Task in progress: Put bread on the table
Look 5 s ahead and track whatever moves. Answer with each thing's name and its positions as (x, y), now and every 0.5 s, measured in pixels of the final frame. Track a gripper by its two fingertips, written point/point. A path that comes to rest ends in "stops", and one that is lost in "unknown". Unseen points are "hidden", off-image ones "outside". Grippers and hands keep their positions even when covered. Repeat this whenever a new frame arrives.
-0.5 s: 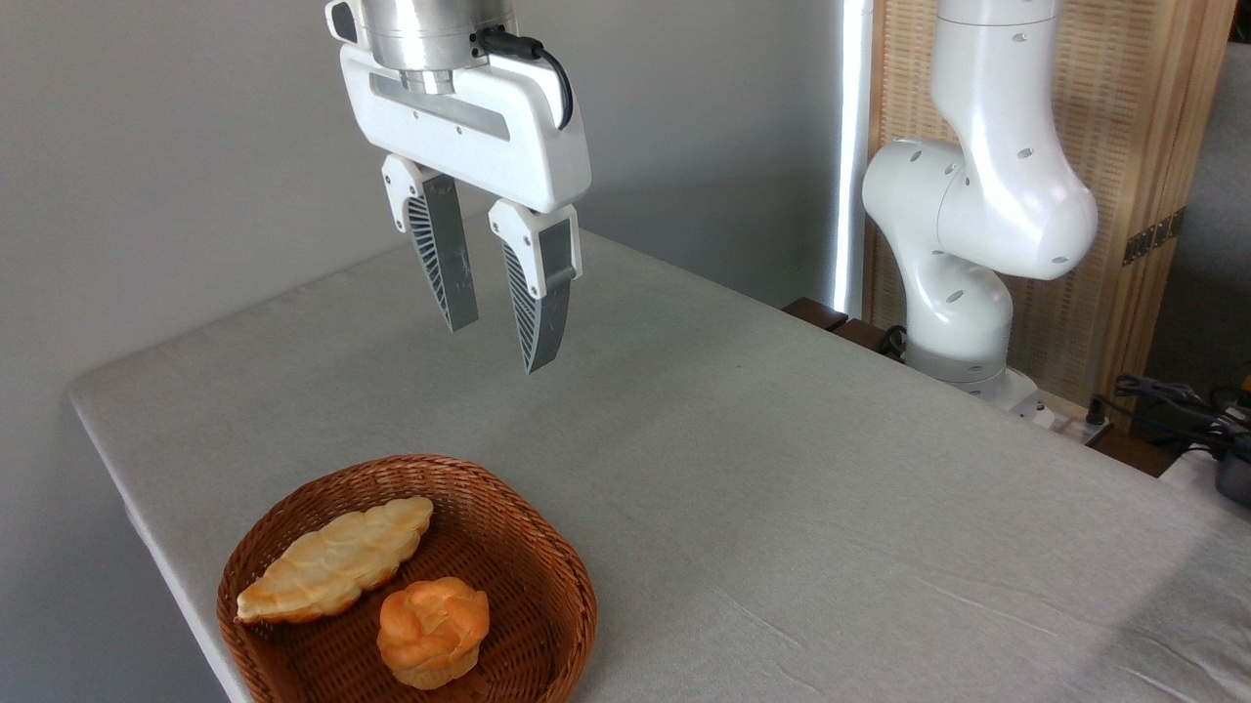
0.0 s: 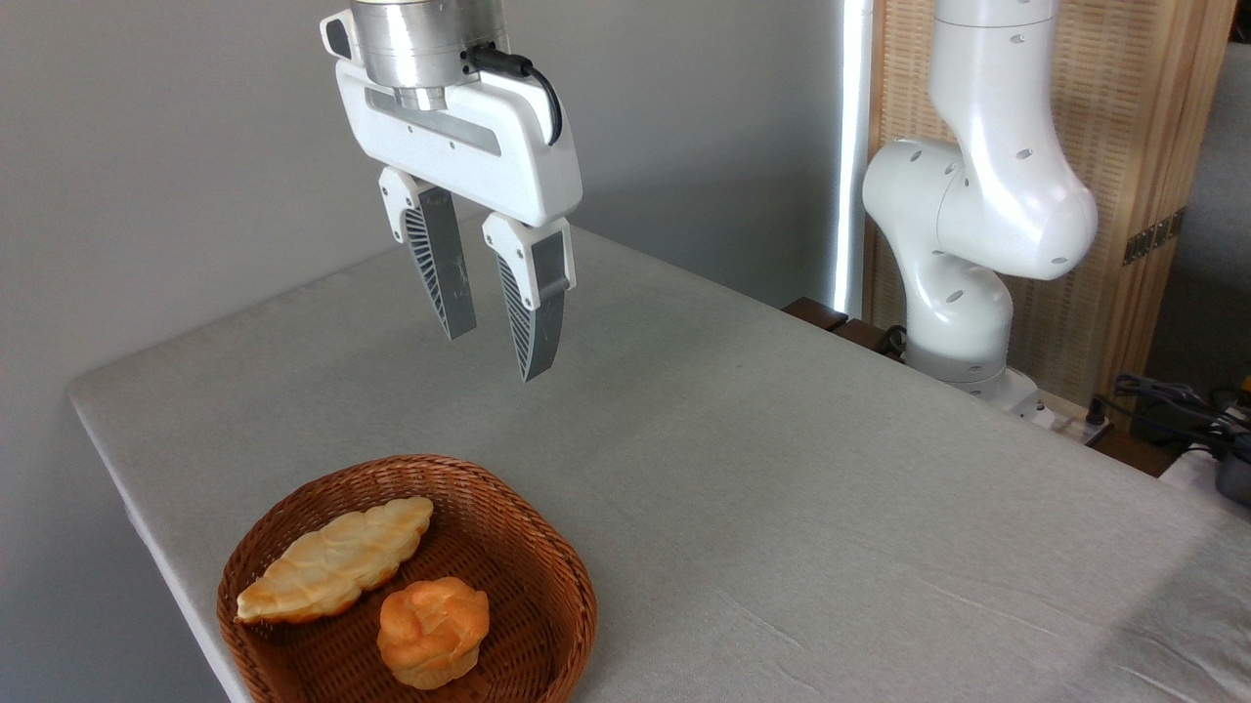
round orange muffin bread: (432, 633) (432, 633) (432, 633) (432, 633) (434, 639) (433, 632) (429, 614) (434, 601) (435, 519) (457, 439) (553, 386)
white gripper with gray fingers: (459, 338)/(534, 379) (444, 404)/(506, 451) (428, 469)/(479, 523) (412, 535)/(451, 596) (408, 587)/(442, 653) (412, 610)/(439, 672) (418, 608)/(437, 657) (425, 607)/(442, 641) (427, 518)/(454, 548) (450, 433)/(484, 458) (542, 373)/(573, 402)

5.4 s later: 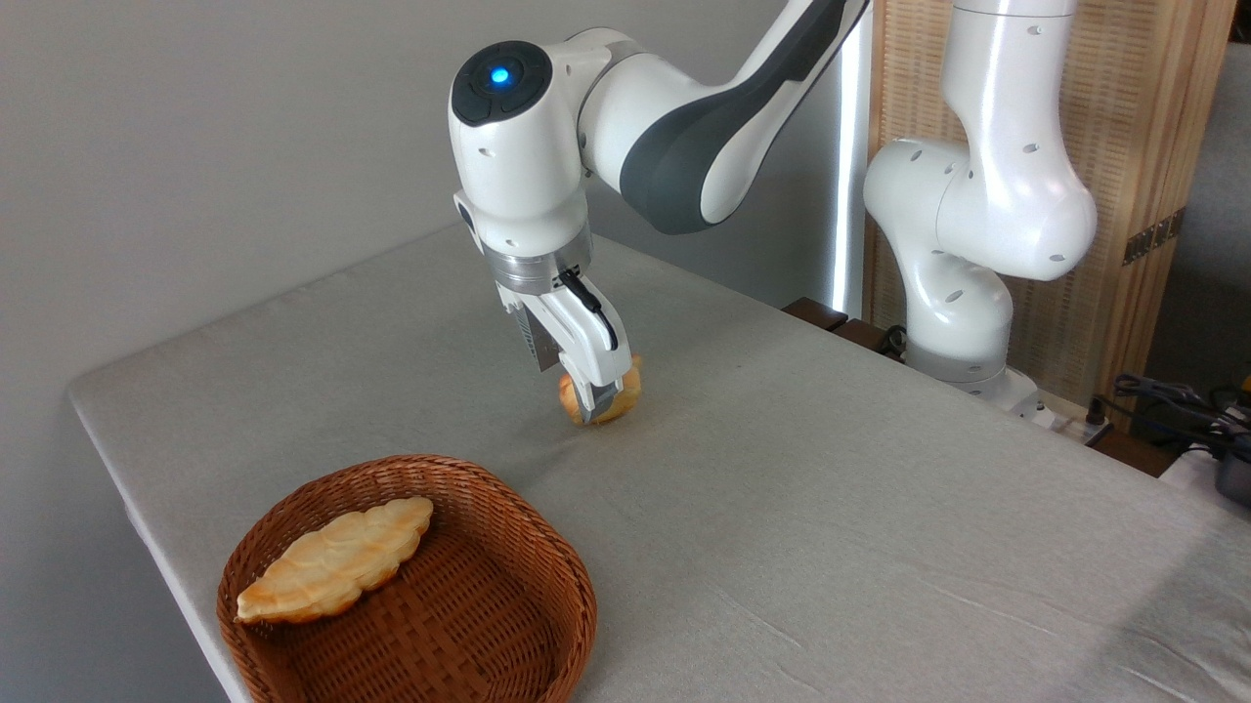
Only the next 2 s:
round orange muffin bread: (600, 391) (617, 414) (623, 424) stops
white gripper with gray fingers: (549, 367)/(596, 418) (523, 357)/(568, 415) (469, 309)/(530, 359) (455, 312)/(518, 353) (448, 316)/(512, 359)

